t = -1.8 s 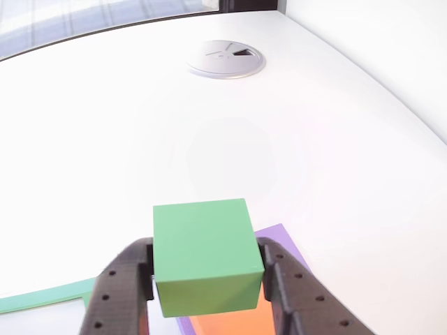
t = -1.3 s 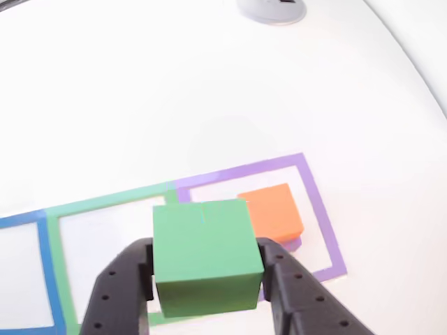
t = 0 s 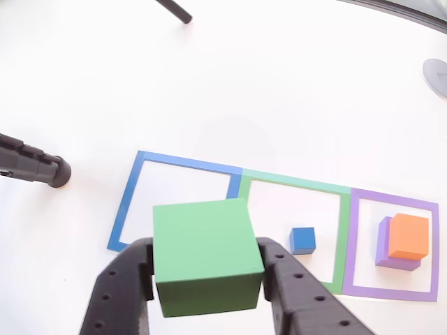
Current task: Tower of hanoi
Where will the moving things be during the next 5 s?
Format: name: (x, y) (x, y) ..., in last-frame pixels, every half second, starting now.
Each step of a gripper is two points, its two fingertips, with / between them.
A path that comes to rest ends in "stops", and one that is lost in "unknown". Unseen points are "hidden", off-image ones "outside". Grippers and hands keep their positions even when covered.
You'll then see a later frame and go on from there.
green cube: (207, 257) (207, 257) (207, 257) (207, 257) (207, 257) (195, 264) (148, 270) (96, 223) (72, 201) (55, 215) (1, 262)
blue cube: (302, 241) (344, 321) hidden (446, 334) hidden hidden (378, 319) (265, 241) (206, 200) (198, 212) (176, 267)
orange cube: (408, 237) (446, 320) hidden hidden hidden hidden hidden (353, 187) (331, 175) (334, 179) (367, 210)
black two-finger gripper: (147, 239)/(261, 239) (147, 239)/(261, 239) (147, 239)/(261, 239) (147, 239)/(261, 239) (139, 240)/(260, 239) (109, 241)/(259, 239) (133, 241)/(258, 239) (194, 242)/(258, 239) (213, 242)/(258, 239) (172, 242)/(258, 239) (75, 246)/(258, 239)

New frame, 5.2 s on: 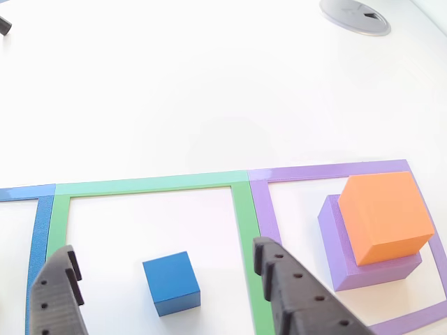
green cube: hidden hidden hidden hidden hidden hidden hidden (128, 232) (190, 238) (202, 264) (195, 299)
blue cube: (172, 283) (174, 280) (174, 275) (202, 274) (218, 274) stops
orange cube: (385, 218) (416, 208) (441, 195) (446, 196) (446, 200) (446, 210) (402, 214) (388, 225) (416, 250) (430, 268) hidden
black two-finger gripper: (68, 247)/(258, 239) (68, 247)/(258, 239) (67, 247)/(258, 239) (100, 243)/(258, 239) (165, 240)/(258, 239) (178, 239)/(258, 239) stops

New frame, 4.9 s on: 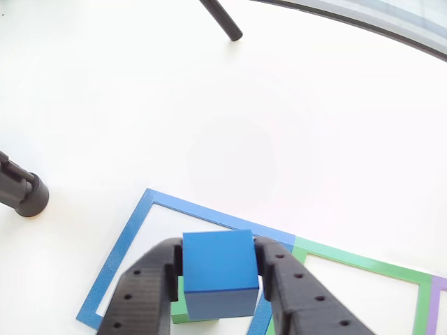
green cube: (192, 295) (202, 306) (205, 294) (211, 310) (211, 318) (208, 331) hidden (40, 263) (18, 278) (2, 288) hidden
blue cube: (220, 274) (220, 274) (220, 274) (220, 274) (219, 279) (218, 291) hidden (29, 250) (11, 266) (0, 278) hidden
orange cube: hidden hidden hidden hidden hidden hidden hidden (305, 213) (237, 196) (201, 207) (171, 244)
black two-finger gripper: (178, 239)/(258, 239) (178, 239)/(258, 239) (178, 239)/(258, 239) (178, 239)/(258, 239) (155, 240)/(258, 239) (128, 241)/(258, 239) (185, 240)/(258, 239) (219, 242)/(258, 239) (216, 242)/(258, 239) (157, 244)/(258, 239) (34, 255)/(258, 239)

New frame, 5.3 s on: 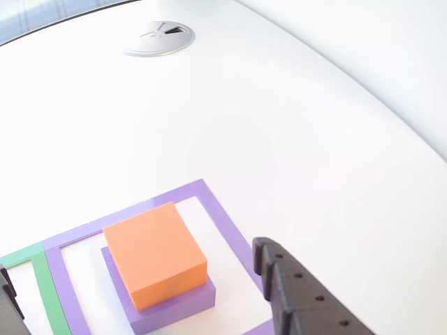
green cube: hidden hidden hidden hidden hidden hidden (9, 276) (63, 209) (65, 208) (13, 242) hidden
blue cube: hidden hidden hidden hidden hidden hidden (0, 269) (55, 196) (58, 193) (0, 222) hidden
orange cube: (156, 256) (144, 255) (134, 269) (188, 261) (196, 260) stops
black two-finger gripper: (1, 265)/(258, 239) (1, 265)/(258, 239) (1, 265)/(258, 239) (31, 256)/(258, 239) (120, 240)/(261, 239) stops

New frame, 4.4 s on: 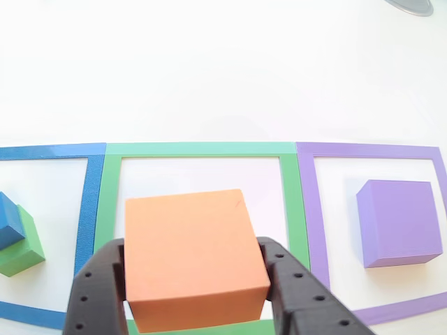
green cube: (13, 242) hidden hidden hidden hidden (66, 211) (130, 180) (187, 186) (188, 221) (160, 266) (143, 294)
blue cube: (0, 222) hidden hidden hidden hidden (56, 195) (127, 164) (188, 171) (189, 202) (159, 240) (142, 260)
orange cube: (196, 260) (195, 260) (195, 259) (200, 252) (212, 235) (224, 218) (263, 194) (300, 210) (331, 249) (360, 295) (396, 328)
black two-finger gripper: (120, 240)/(261, 239) (120, 240)/(261, 239) (120, 240)/(261, 239) (134, 240)/(260, 239) (168, 241)/(259, 239) (203, 242)/(258, 239) (219, 242)/(258, 239) (219, 242)/(258, 239) (176, 244)/(258, 239) (104, 248)/(258, 239) (46, 251)/(258, 239)

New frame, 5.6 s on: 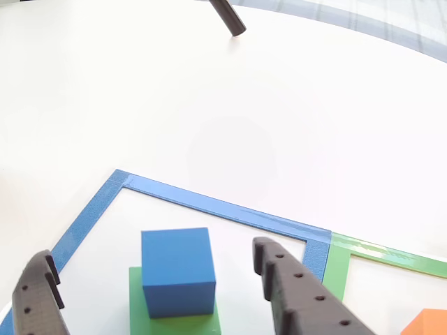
green cube: (175, 311) (194, 308) (202, 308) (202, 311) (173, 308) (123, 300) (69, 308) (31, 326) hidden hidden hidden
blue cube: (178, 272) (201, 269) (209, 269) (217, 269) stops
orange cube: (446, 334) (446, 334) (446, 334) (446, 334) (381, 321) (272, 296) (173, 286) (91, 306) (27, 334) hidden (0, 334)
black two-finger gripper: (46, 251)/(258, 239) (72, 247)/(258, 239) (149, 239)/(258, 239) (169, 239)/(259, 239) (177, 239)/(259, 239) stops

